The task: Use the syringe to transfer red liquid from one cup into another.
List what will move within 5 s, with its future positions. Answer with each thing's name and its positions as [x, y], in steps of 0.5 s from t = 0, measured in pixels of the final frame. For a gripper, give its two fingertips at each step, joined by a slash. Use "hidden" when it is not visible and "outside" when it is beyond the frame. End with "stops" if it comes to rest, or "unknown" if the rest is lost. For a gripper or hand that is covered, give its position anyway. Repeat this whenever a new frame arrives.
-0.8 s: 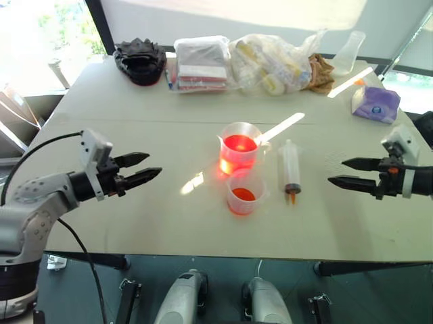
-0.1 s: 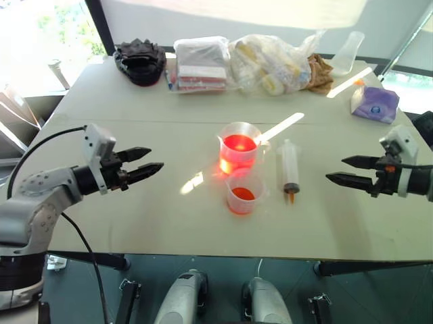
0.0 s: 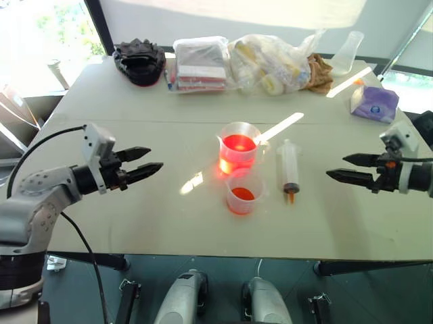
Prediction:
clear syringe with orange tip: [290, 169] [287, 168] [285, 166] [287, 165] [281, 105] [257, 76] [237, 87] [235, 94] [232, 102] [231, 107] [232, 106]
left gripper: [164, 163]/[152, 149] [173, 162]/[165, 145] [182, 160]/[178, 140] [184, 162]/[179, 142] [173, 132]/[164, 112] [174, 77]/[163, 57] [195, 42]/[184, 20] [211, 52]/[204, 36] [228, 62]/[224, 52] [238, 69]/[237, 63] [239, 66]/[237, 60]
right gripper: [325, 172]/[342, 159] [302, 168]/[314, 157] [278, 164]/[286, 156] [271, 162]/[279, 152] [265, 99]/[274, 93] [242, 70]/[256, 65] [223, 80]/[242, 73] [220, 88]/[239, 80] [218, 96]/[236, 87] [217, 102]/[235, 93] [219, 104]/[236, 96]

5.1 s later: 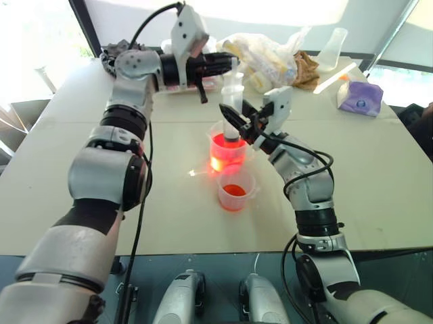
clear syringe with orange tip: [232, 105] [221, 104] [220, 86] [241, 59] [241, 99] [238, 114] [239, 123] [234, 134] [233, 142] [236, 130] [272, 108]
left gripper: [239, 63]/[237, 57] [227, 62]/[222, 45] [195, 94]/[189, 78] [177, 97]/[170, 83] [195, 79]/[187, 63] [229, 70]/[225, 50] [250, 73]/[248, 61] [248, 88]/[247, 82] [246, 102]/[245, 96] [241, 94]/[238, 72] [195, 124]/[186, 105]
right gripper: [219, 105]/[237, 97] [208, 107]/[226, 99] [205, 89]/[225, 80] [222, 68]/[248, 55] [222, 104]/[247, 93] [221, 118]/[244, 108] [223, 124]/[245, 114] [217, 132]/[238, 122] [216, 137]/[237, 126] [219, 125]/[242, 115] [257, 99]/[273, 94]

